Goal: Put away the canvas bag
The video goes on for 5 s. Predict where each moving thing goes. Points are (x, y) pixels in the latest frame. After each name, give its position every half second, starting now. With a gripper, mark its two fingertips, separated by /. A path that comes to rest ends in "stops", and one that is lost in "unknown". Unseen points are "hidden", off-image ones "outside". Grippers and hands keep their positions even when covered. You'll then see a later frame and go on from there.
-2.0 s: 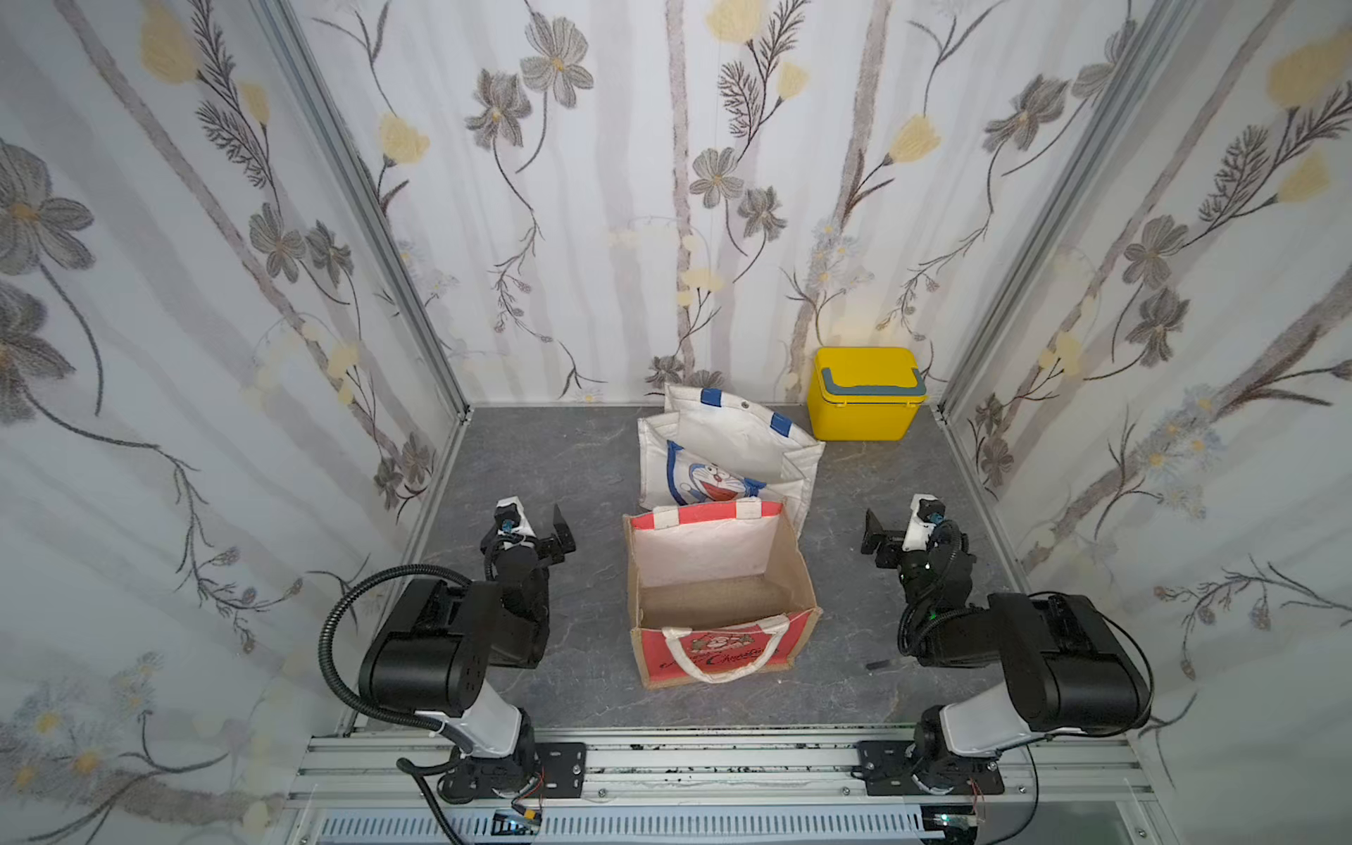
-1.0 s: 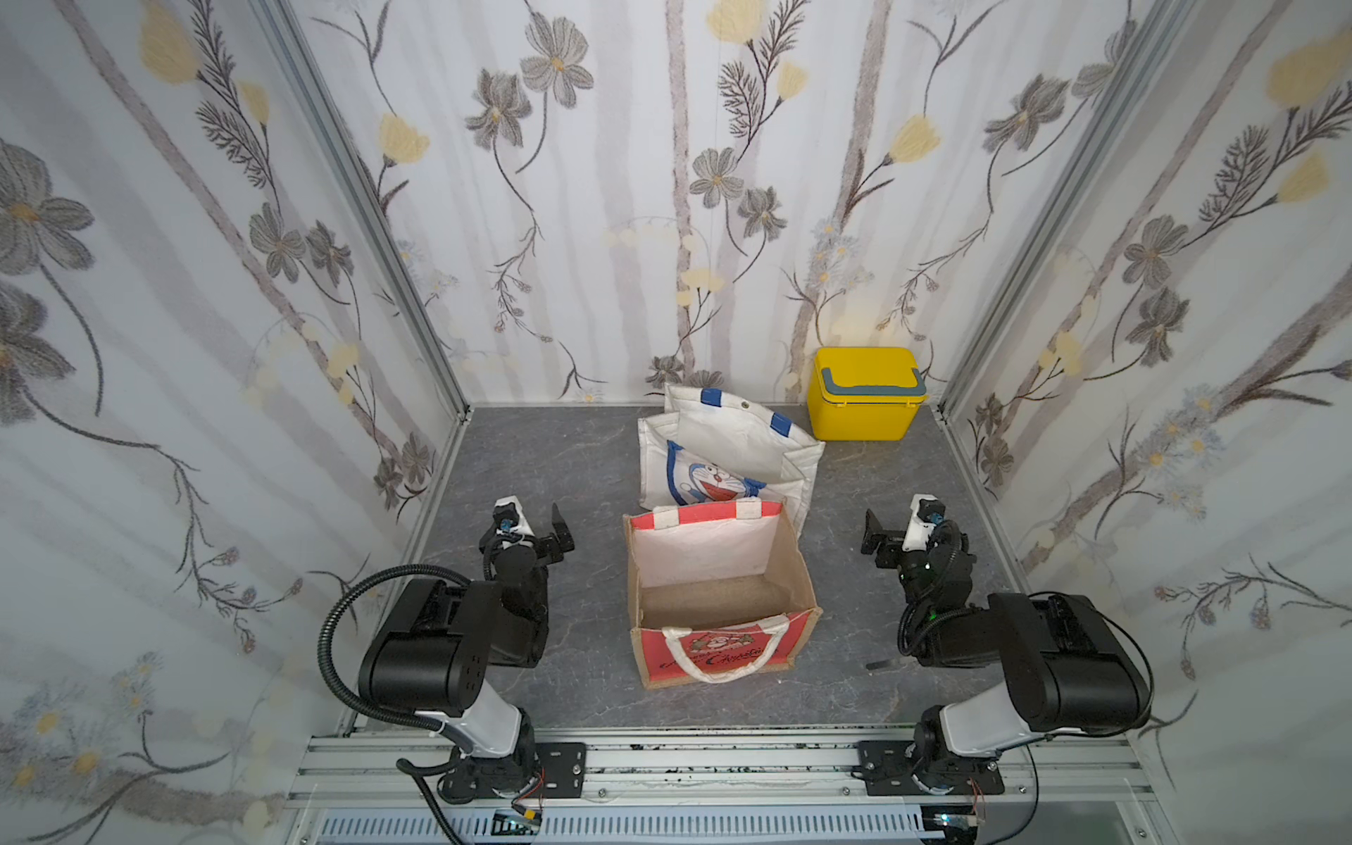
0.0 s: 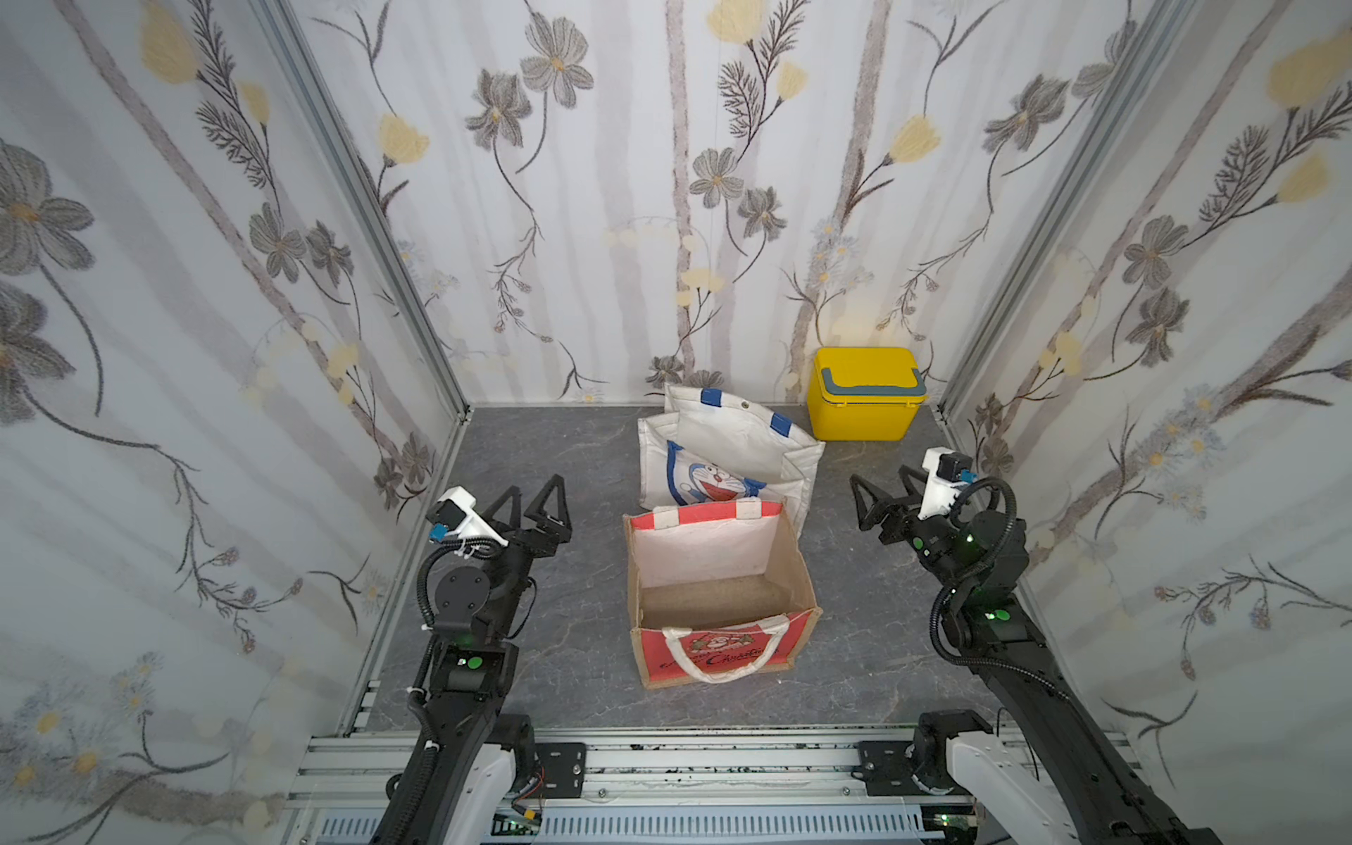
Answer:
red Christmas canvas bag: (720, 594) (720, 594) (719, 594) (722, 586) (731, 575) (735, 576) (739, 577) (746, 575) (750, 579) (753, 583) (757, 588)
robot's left gripper: (517, 488)/(558, 478) (583, 507)/(612, 504) (615, 527)/(640, 526) (637, 516)/(653, 515) (628, 503)/(662, 519) (657, 557)/(691, 594) (669, 570)/(692, 597) (685, 585)/(686, 587) (694, 588)/(695, 590) (693, 589)/(694, 590) (657, 552)/(695, 590)
robot's right gripper: (849, 481)/(898, 465) (734, 530)/(768, 487) (688, 639)/(705, 571) (683, 616)/(685, 609) (701, 598)/(702, 593) (710, 602)/(710, 598) (713, 609)/(714, 601) (717, 612)/(730, 554) (697, 591)/(705, 528) (692, 580)/(693, 553) (700, 570)/(700, 566)

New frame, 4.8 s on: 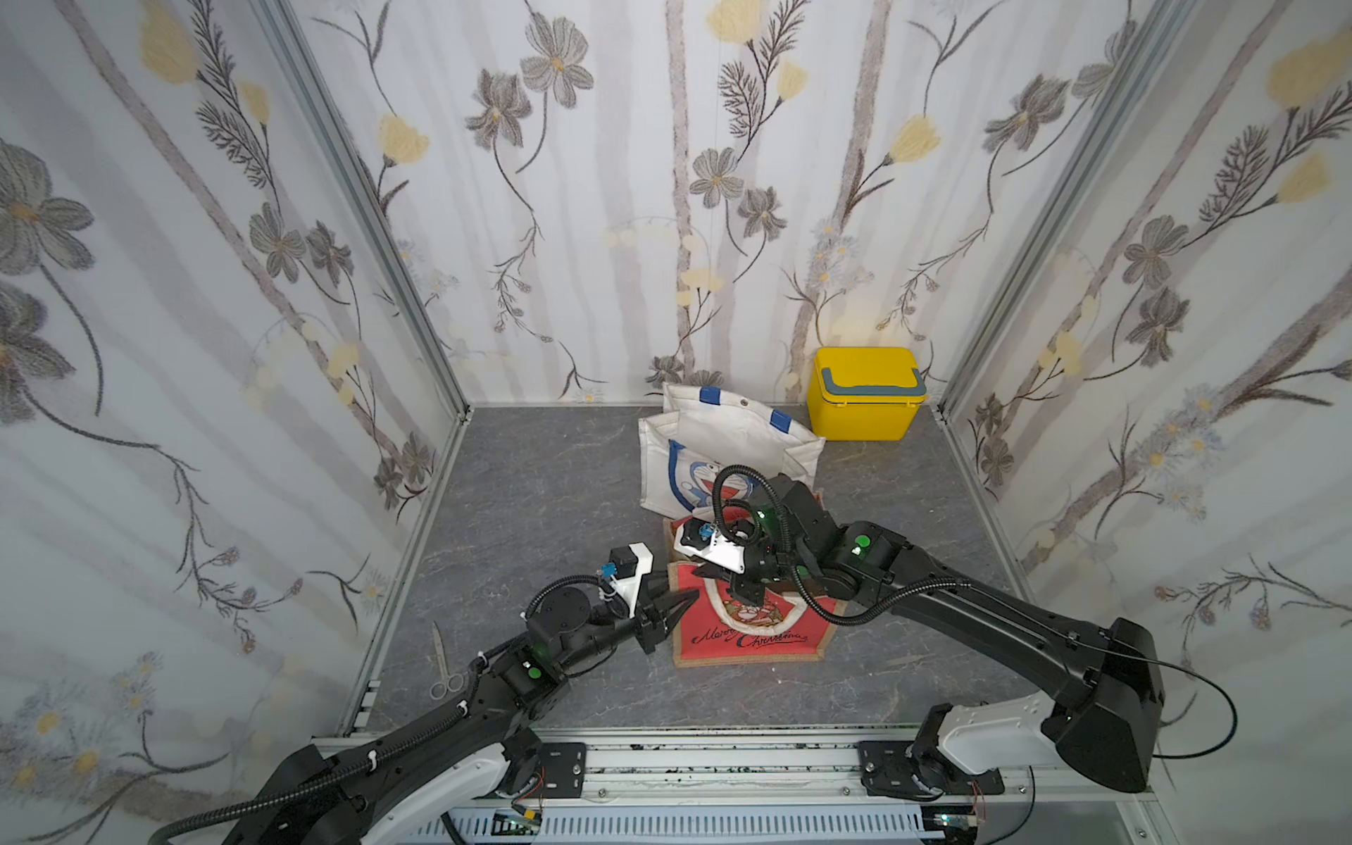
red Christmas canvas bag: (754, 585) (760, 591) (768, 593) (774, 593) (780, 591) stops
robot's left gripper: (681, 572)/(696, 591) (661, 533)/(701, 577) (693, 536)/(719, 582) (688, 533)/(715, 581) (703, 536)/(727, 584) (701, 548)/(716, 576) (687, 529)/(712, 570) (689, 549)/(700, 566) (679, 545)/(690, 557) (671, 533)/(703, 580) (711, 539)/(727, 584)
robot's right gripper: (697, 569)/(697, 567) (706, 573)/(706, 569) (712, 573)/(712, 569) (716, 570)/(716, 566) (724, 579)/(724, 575) (731, 575)/(732, 567) (735, 591)/(744, 545) (726, 579)/(739, 518) (723, 586)/(724, 546) (730, 563)/(730, 559) (728, 578)/(728, 574)

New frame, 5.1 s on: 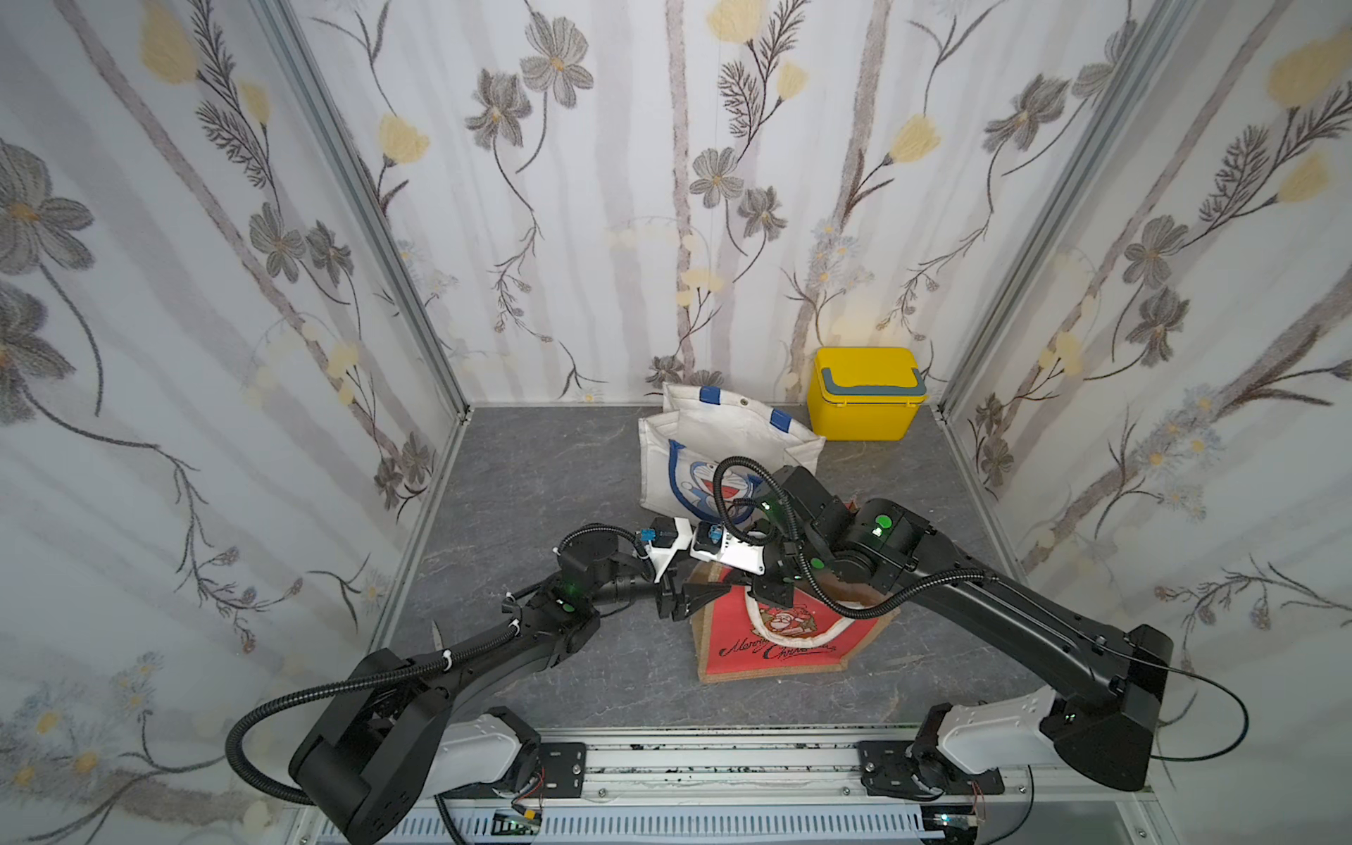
red Christmas canvas bag: (788, 594) (780, 594) (773, 602) (767, 605) (762, 608) (760, 611) (762, 610) (763, 607) (762, 605) (760, 602) (751, 598)
robot's left gripper: (716, 547)/(728, 586) (721, 569)/(722, 571) (708, 558)/(720, 586) (716, 563)/(720, 571) (720, 573)/(721, 577) (720, 580)/(721, 584) (715, 575)/(716, 579) (704, 532)/(729, 589) (720, 563)/(723, 568) (715, 562)/(717, 567) (707, 559)/(710, 564)
robot's right gripper: (727, 578)/(727, 573) (728, 582)/(728, 559) (755, 581)/(756, 580) (742, 588)/(743, 564) (749, 599)/(747, 533) (746, 601)/(737, 540) (755, 580)/(754, 566) (759, 584)/(759, 582) (757, 594)/(759, 554) (800, 580)/(846, 529) (790, 587)/(836, 545)

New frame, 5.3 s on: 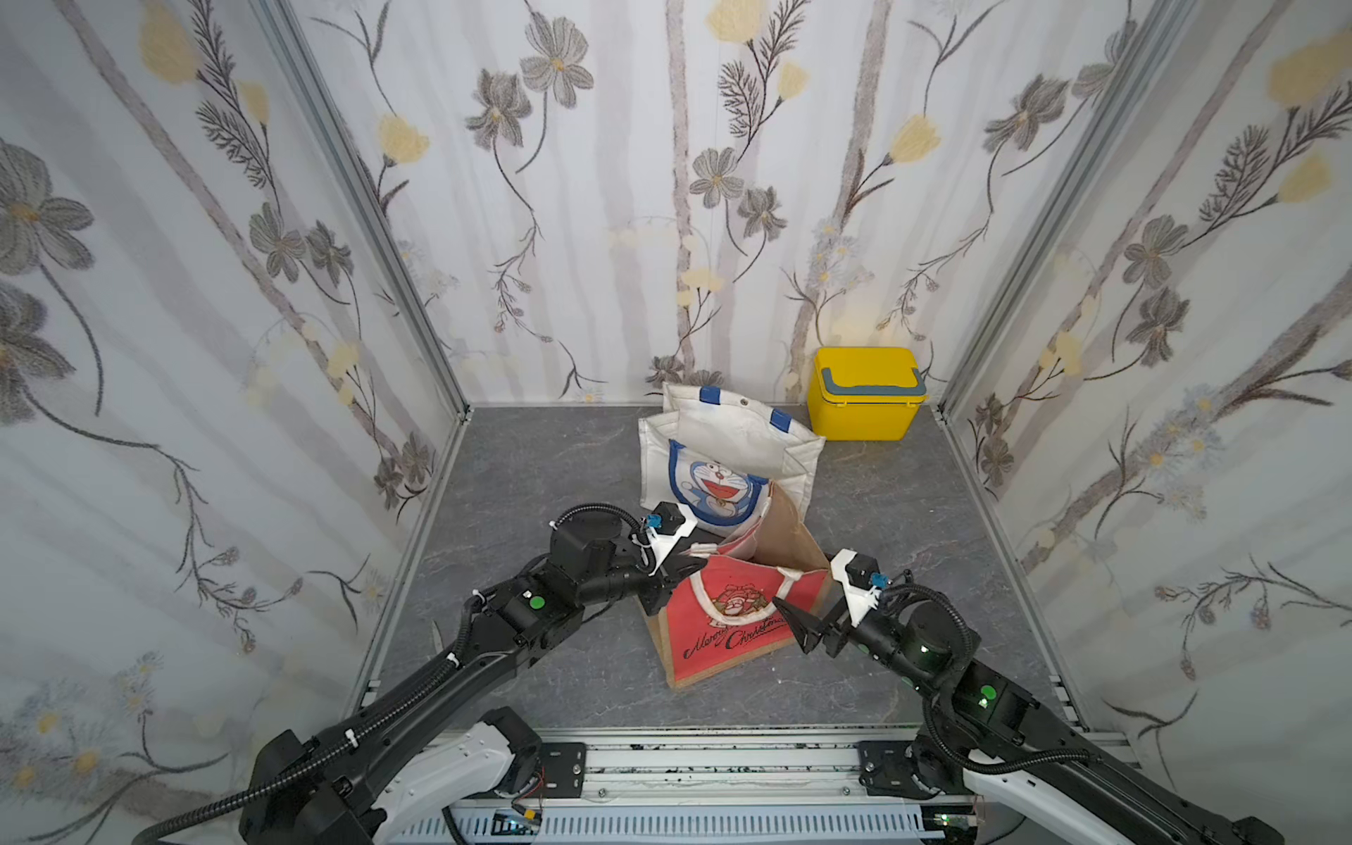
red Christmas canvas bag: (739, 596) (723, 596) (716, 593) (712, 589) (708, 589) (698, 590) (702, 594) (699, 598) (691, 601) stops
robot's left gripper: (701, 557)/(704, 562) (687, 559)/(690, 564) (672, 509)/(705, 562) (707, 518)/(732, 573) (729, 533)/(749, 581) (729, 553)/(736, 569) (729, 547)/(741, 578) (732, 548)/(744, 581) (728, 557)/(734, 574) stops
robot's right gripper: (774, 602)/(813, 555) (771, 587)/(777, 576) (769, 578)/(770, 576) (772, 573)/(773, 571) (765, 583)/(766, 581) (772, 589)/(788, 557) (773, 552)/(775, 548) (741, 588)/(742, 587) (755, 571)/(757, 567) (772, 582)/(803, 528) (743, 576)/(752, 546)

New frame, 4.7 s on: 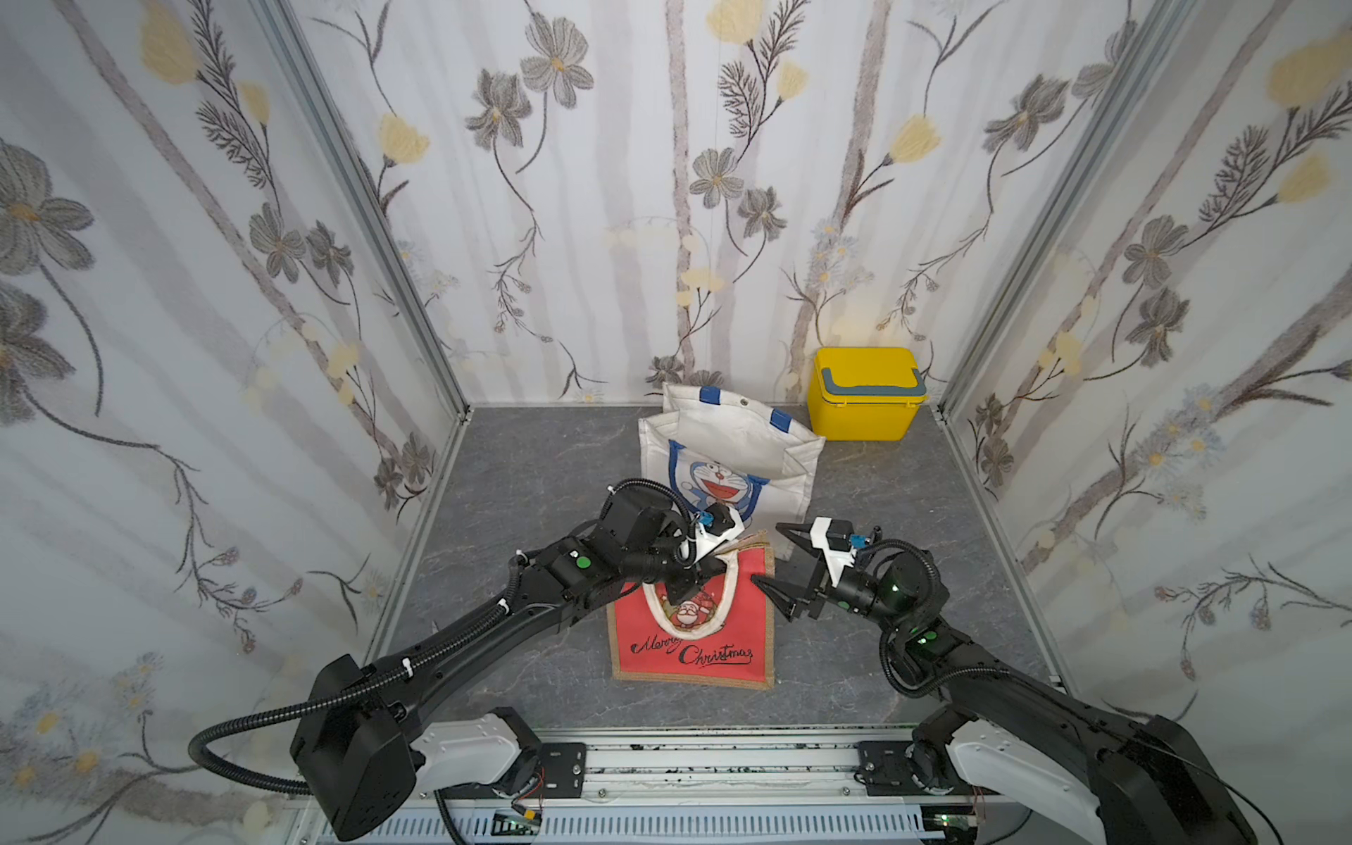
red Christmas canvas bag: (693, 608) (691, 608) (691, 602) (693, 600) (693, 600) (689, 596) (685, 592) (684, 584) (675, 577) stops
robot's left gripper: (729, 559)/(731, 568) (721, 544)/(732, 570) (722, 504)/(747, 561) (695, 491)/(725, 550) (717, 490)/(743, 550) (747, 528)/(756, 557) (750, 544)/(752, 549) (744, 537)/(755, 572) (745, 541)/(746, 544) (730, 522)/(732, 527) (734, 530)/(736, 535)
robot's right gripper: (751, 580)/(775, 526) (749, 577)/(750, 574) (750, 570)/(750, 567) (750, 570)/(751, 567) (749, 567)/(750, 564) (749, 571)/(750, 568) (745, 588)/(752, 565) (746, 581)/(747, 579) (749, 586)/(755, 570) (765, 608)/(789, 570) (745, 616)/(756, 590)

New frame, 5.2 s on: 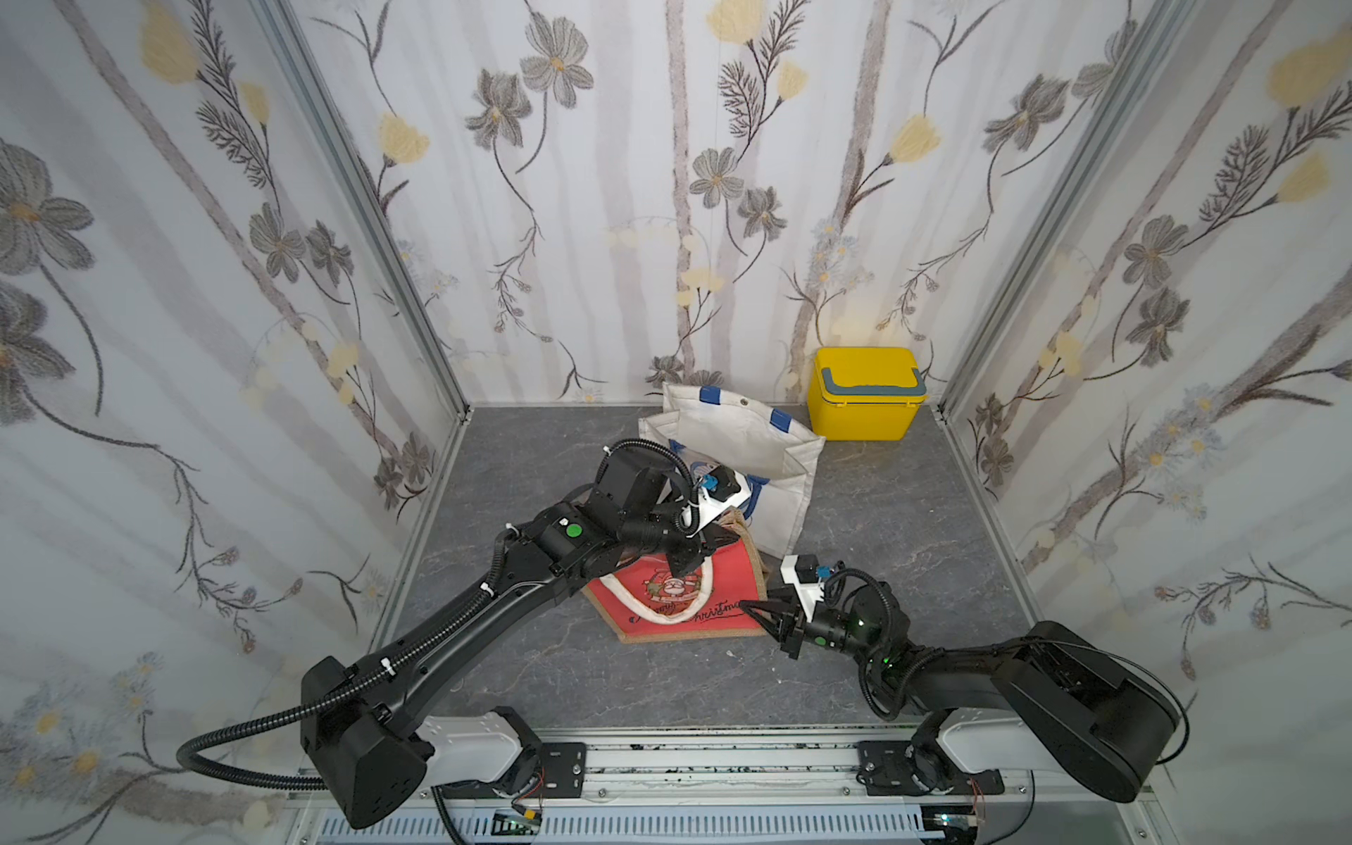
red Christmas canvas bag: (674, 577) (676, 579) (676, 581) (682, 596) (682, 592) (680, 585) (678, 579) (678, 579) (687, 585) (703, 562) (706, 558)
robot's left gripper: (735, 533)/(738, 538) (733, 529)/(735, 534) (734, 537)/(736, 542) (743, 542)/(744, 547) (737, 544)/(739, 548) (740, 541)/(742, 546) (738, 537)/(739, 542) (735, 532)/(738, 544) (656, 443)/(701, 481) (590, 505)/(638, 519) (623, 548)/(657, 558)
robot's right gripper: (740, 605)/(743, 598) (743, 613)/(754, 586) (769, 595)/(807, 556) (736, 591)/(760, 546) (759, 603)/(785, 555) (740, 585)/(749, 563) (738, 607)/(752, 571) (745, 606)/(746, 604) (755, 620)/(756, 617) (766, 606)/(768, 604) (764, 604)/(765, 602)

